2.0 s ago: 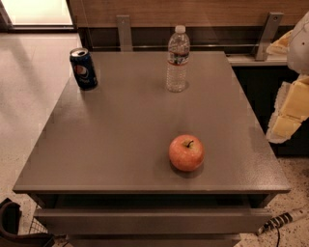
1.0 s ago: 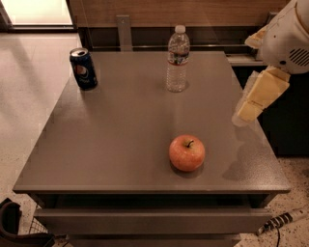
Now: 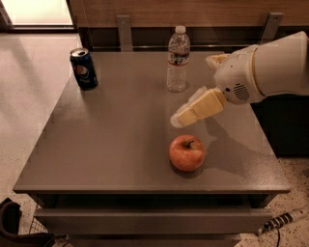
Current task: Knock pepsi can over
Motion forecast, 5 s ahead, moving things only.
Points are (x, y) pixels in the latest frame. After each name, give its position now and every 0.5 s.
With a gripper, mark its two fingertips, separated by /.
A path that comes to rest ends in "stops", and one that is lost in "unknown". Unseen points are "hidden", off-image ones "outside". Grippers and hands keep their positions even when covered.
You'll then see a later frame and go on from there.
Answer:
robot gripper: (175, 122)/(208, 60) (152, 104)/(196, 48) (141, 93)/(193, 41) (129, 93)/(178, 43) (109, 94)/(154, 48) (97, 93)/(141, 54) (85, 93)/(129, 60) (80, 88)/(123, 57) (74, 86)/(116, 56) (70, 82)/(106, 56) (73, 74)/(93, 59)

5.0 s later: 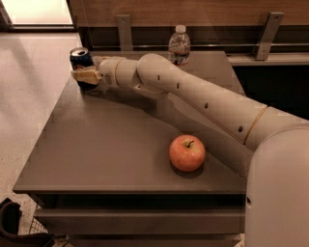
blue Pepsi can: (84, 69) (82, 69) (81, 70) (79, 67) (84, 61) (92, 58) (100, 62) (100, 71) (98, 79) (95, 83) (94, 83)
robot gripper: (73, 74)/(93, 59) (73, 73)/(87, 62) (72, 74)/(85, 63) (70, 71)/(83, 60) (75, 66)/(86, 56) (84, 64)/(94, 55) (93, 68)/(102, 59) (93, 78)/(102, 68) (91, 86)/(99, 76) (89, 90)/(97, 80) (88, 90)/(96, 80)

